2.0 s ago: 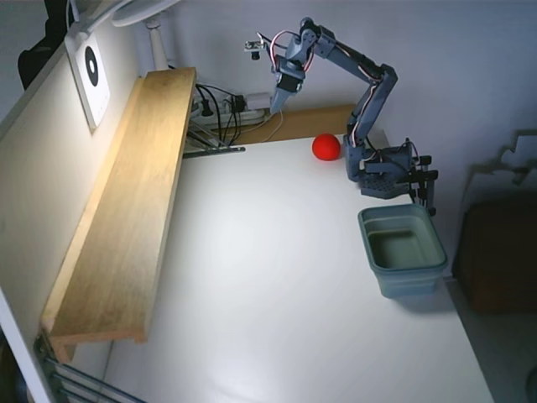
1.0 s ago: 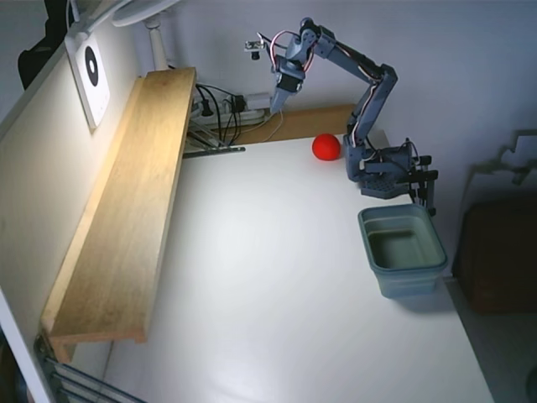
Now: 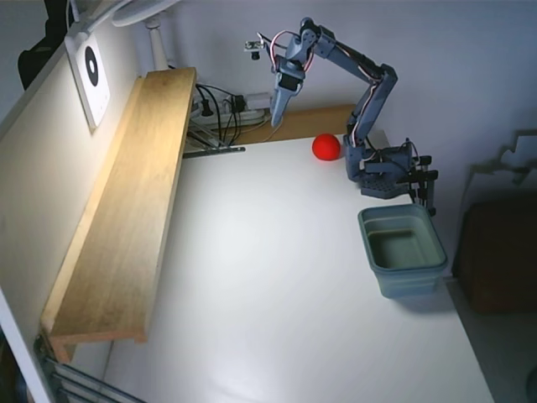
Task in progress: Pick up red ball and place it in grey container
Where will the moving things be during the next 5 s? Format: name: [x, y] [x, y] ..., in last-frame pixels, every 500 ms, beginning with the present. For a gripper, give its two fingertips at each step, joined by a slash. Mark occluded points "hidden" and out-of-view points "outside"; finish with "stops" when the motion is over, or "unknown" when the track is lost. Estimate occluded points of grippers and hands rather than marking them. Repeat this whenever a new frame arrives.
gripper: [272, 113]/[271, 128] [273, 108]/[267, 123] [282, 96]/[266, 109] [299, 84]/[275, 95] [316, 77]/[288, 86] [315, 77]/[287, 86] [316, 78]/[287, 87] [320, 97]/[292, 106] [331, 93]/[301, 100] [332, 108]/[303, 115] [334, 124]/[305, 132]

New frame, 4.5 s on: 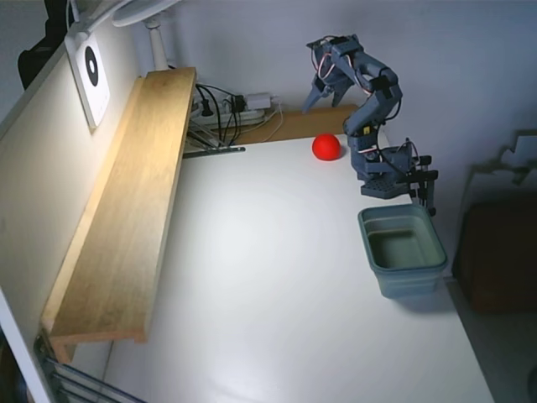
red ball: [326, 147] [326, 147] [326, 147] [326, 147] [326, 147] [327, 146] [328, 138] [327, 125] [326, 113] [325, 96] [316, 93]
gripper: [332, 108]/[303, 115] [334, 124]/[305, 132] [335, 138]/[306, 145] [334, 141]/[306, 148] [334, 142]/[306, 149] [334, 142]/[308, 149] [333, 143]/[315, 148] [335, 140]/[316, 145] [332, 111]/[313, 116] [330, 89]/[311, 94] [327, 90]/[308, 95]

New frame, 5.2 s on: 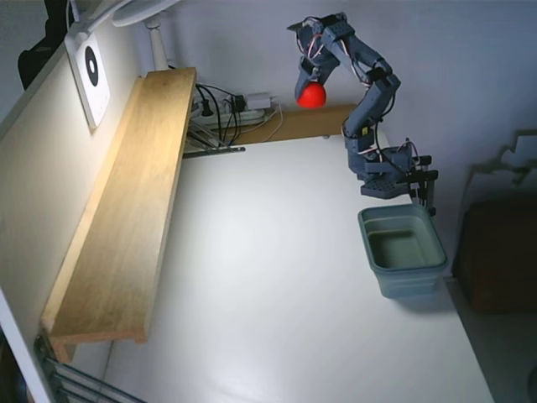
red ball: [311, 95] [291, 110] [285, 125] [298, 143] [331, 149] [365, 155] [387, 166] [390, 186] [399, 215] [404, 258] [398, 258]
gripper: [315, 94]/[298, 100] [291, 107]/[279, 117] [280, 124]/[277, 135] [286, 143]/[295, 153] [309, 157]/[329, 165] [349, 166]/[377, 168] [375, 167]/[404, 166] [378, 193]/[408, 192] [381, 221]/[415, 220] [381, 217]/[429, 216] [365, 217]/[409, 218]

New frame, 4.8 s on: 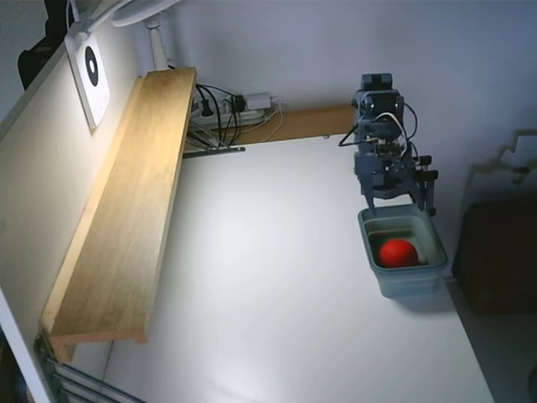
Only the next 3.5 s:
gripper: [379, 217]/[425, 216] [340, 208]/[378, 212] [294, 184]/[315, 190] [267, 153]/[274, 158] [266, 129]/[267, 131] [270, 116]/[270, 117] stops

